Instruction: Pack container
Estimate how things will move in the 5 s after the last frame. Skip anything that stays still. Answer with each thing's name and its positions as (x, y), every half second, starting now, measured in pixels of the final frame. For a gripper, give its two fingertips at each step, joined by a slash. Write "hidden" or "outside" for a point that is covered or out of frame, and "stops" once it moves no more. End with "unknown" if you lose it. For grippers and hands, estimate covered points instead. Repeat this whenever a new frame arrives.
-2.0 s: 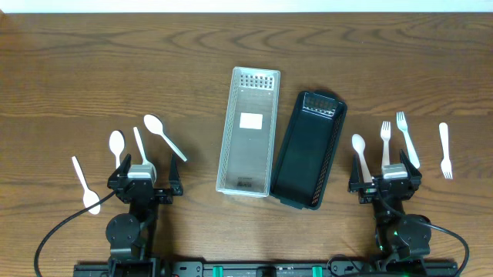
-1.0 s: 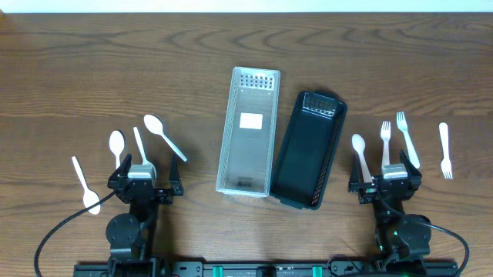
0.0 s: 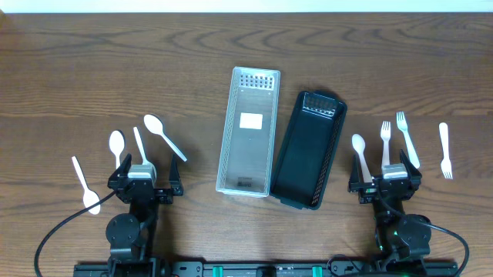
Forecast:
black plastic tray: (309, 149) (309, 149) (309, 149) (309, 149) (309, 149) (303, 147) (297, 144) stops
robot's right gripper: (356, 156)/(399, 152) (356, 156)/(399, 152) (352, 157)/(394, 151) (364, 146)/(407, 145) (356, 123)/(389, 124) (350, 136)/(360, 137) (321, 122)/(334, 121) (331, 128)/(356, 129) (370, 119)/(405, 124) (350, 136)/(383, 134) (340, 147)/(372, 143)

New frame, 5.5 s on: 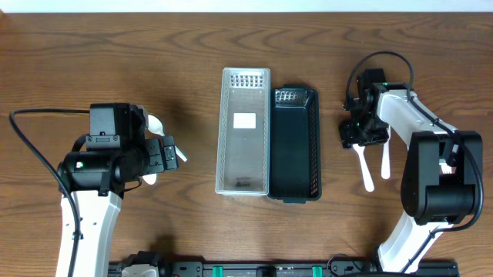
thick-handled white spoon: (363, 162) (362, 162) (361, 162) (348, 121) (298, 128) (291, 139) stops
robot's right gripper: (345, 147)/(365, 144) (349, 146)/(362, 145) (350, 145)/(360, 144) (343, 100)/(353, 100) (290, 100)/(301, 101) (284, 117)/(302, 117) (353, 72)/(393, 79) (373, 136)/(409, 143) (365, 139)/(397, 145) (367, 143)/(389, 147) (374, 144)/(382, 145)

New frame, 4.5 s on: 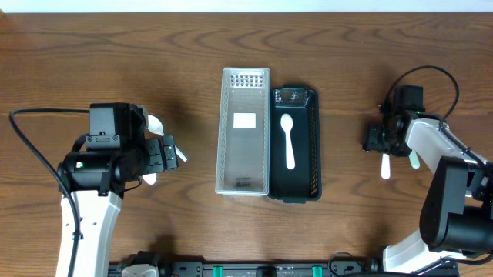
white plastic fork: (385, 149) (380, 148) (377, 150) (334, 121) (298, 128) (300, 148) stops
robot's right gripper: (367, 143)/(388, 147) (375, 144)/(381, 145) (377, 144)/(379, 145) (325, 90)/(327, 90) (293, 130)/(295, 130) (290, 118)/(314, 114) (410, 96)/(447, 107) (396, 131)/(427, 138) (390, 136)/(420, 143) (398, 137)/(412, 140) (401, 138)/(409, 140)

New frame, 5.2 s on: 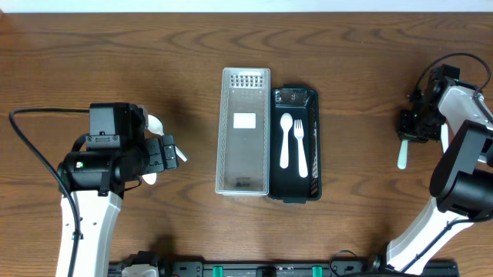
mint green plastic fork: (404, 140) (384, 120) (357, 105) (299, 125) (293, 140) stops
white plastic fork: (445, 151) hidden hidden (445, 151) (445, 151) (445, 151) (445, 151) (445, 151) (442, 150) (441, 148) (415, 132)
robot's right gripper: (403, 138)/(406, 139) (400, 137)/(402, 138) (344, 98)/(347, 98) (295, 128)/(297, 128) (288, 126)/(305, 123) (413, 93)/(444, 105) (439, 130)/(470, 144) (424, 144)/(451, 157) (429, 145)/(445, 153) (435, 149)/(441, 151) (438, 149)/(439, 149)

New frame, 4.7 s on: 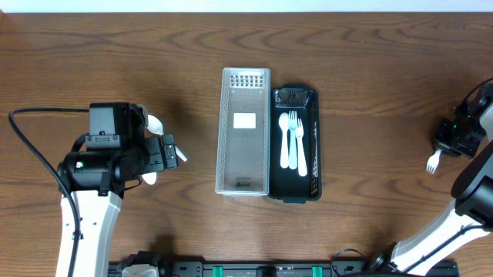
white plastic fork: (441, 147) (397, 121) (352, 95) (307, 119) (288, 135) stops
robot's left gripper: (132, 154)/(173, 149) (132, 154)/(173, 149) (132, 154)/(173, 149) (132, 154)/(173, 149) (132, 154)/(173, 149) (129, 147)/(167, 132) (141, 133)/(174, 116) (150, 144)/(181, 129) (153, 145)/(183, 130) (162, 140)/(174, 134) (167, 137)/(168, 136)
robot's right gripper: (438, 149)/(440, 150) (432, 138)/(433, 138) (345, 97)/(346, 97) (298, 123)/(302, 122) (289, 117)/(306, 113) (366, 75)/(398, 77) (370, 95)/(400, 99) stops

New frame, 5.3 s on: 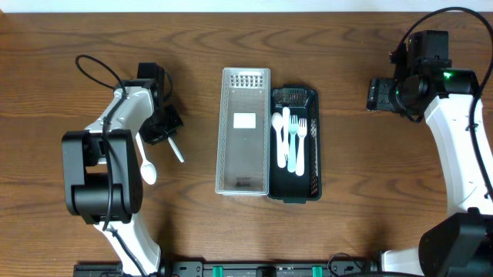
thin-handled white spoon: (168, 136) (206, 119) (243, 138) (243, 147) stops
robot's left gripper: (168, 136)/(169, 136) (213, 102)/(214, 102) (239, 131)/(253, 133) (170, 123)/(198, 123) (109, 139)/(139, 127) (132, 149)/(158, 140) (137, 158)/(162, 149) (144, 158)/(156, 153) (149, 156)/(151, 156) (152, 154)/(152, 154) (201, 109)/(202, 109)

